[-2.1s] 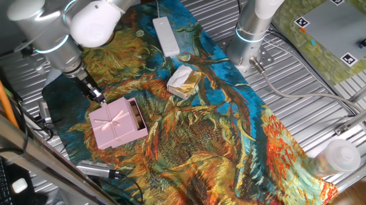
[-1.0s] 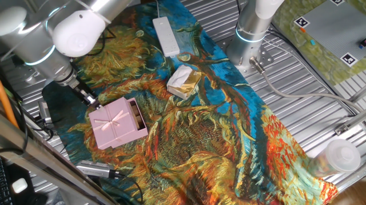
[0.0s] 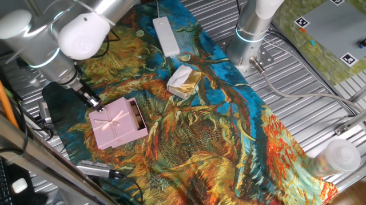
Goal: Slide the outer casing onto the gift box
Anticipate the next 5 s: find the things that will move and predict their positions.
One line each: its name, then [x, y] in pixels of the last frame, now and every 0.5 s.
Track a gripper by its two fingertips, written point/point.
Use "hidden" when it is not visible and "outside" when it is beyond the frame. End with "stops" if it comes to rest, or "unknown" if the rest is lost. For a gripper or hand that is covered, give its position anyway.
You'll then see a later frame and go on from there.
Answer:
gripper: [104, 111]/[101, 109] [108, 110]/[106, 108] [111, 109]/[108, 107] [111, 109]/[109, 107] [110, 109]/[107, 106] [107, 110]/[104, 107] [105, 110]/[103, 108] [101, 112]/[99, 109] [99, 109]/[96, 107] [94, 108]/[92, 106] [90, 109]/[88, 107]

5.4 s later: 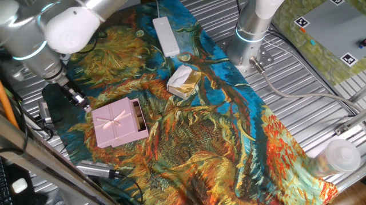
gripper: [89, 110]/[86, 107] [84, 111]/[82, 109] [85, 111]/[82, 108] [85, 113]/[79, 108] [81, 115]/[75, 110] [81, 117]/[75, 112] [81, 119]/[76, 114] [82, 121]/[76, 116] [83, 122]/[77, 117] [83, 124]/[77, 119] [83, 125]/[77, 120]

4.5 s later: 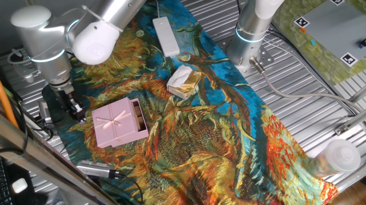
gripper: [83, 124]/[77, 119] [83, 125]/[77, 120] [84, 126]/[78, 121] [86, 127]/[80, 121] [88, 126]/[83, 121] [89, 126]/[84, 121] [90, 126]/[85, 121] [93, 126]/[88, 121] [94, 125]/[89, 120] [96, 124]/[91, 119] [97, 123]/[92, 118]

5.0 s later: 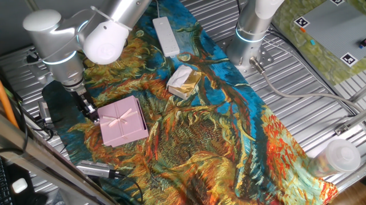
gripper: [97, 123]/[92, 118] [100, 122]/[95, 117] [102, 121]/[97, 116] [100, 119]/[95, 114] [100, 114]/[98, 111] [106, 108]/[106, 107] [106, 107]/[106, 107] [106, 108]/[106, 108] [107, 107]/[107, 107] [113, 104]/[113, 104] [122, 103]/[122, 103]

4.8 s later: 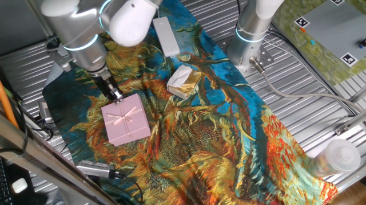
gripper: [120, 104]/[120, 104] [127, 102]/[127, 102] [130, 102]/[130, 102] [130, 103]/[130, 103] [131, 107]/[131, 107] [129, 108]/[129, 108] [127, 106]/[127, 106] stops

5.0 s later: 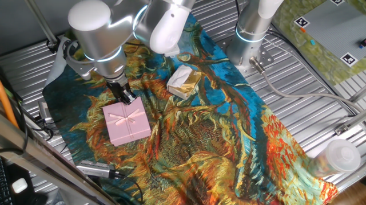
gripper: [127, 104]/[127, 104] [122, 102]/[122, 102] [116, 95]/[116, 95] [115, 89]/[115, 89] [114, 85]/[114, 85] [111, 82]/[111, 82] [108, 79]/[108, 79] stops

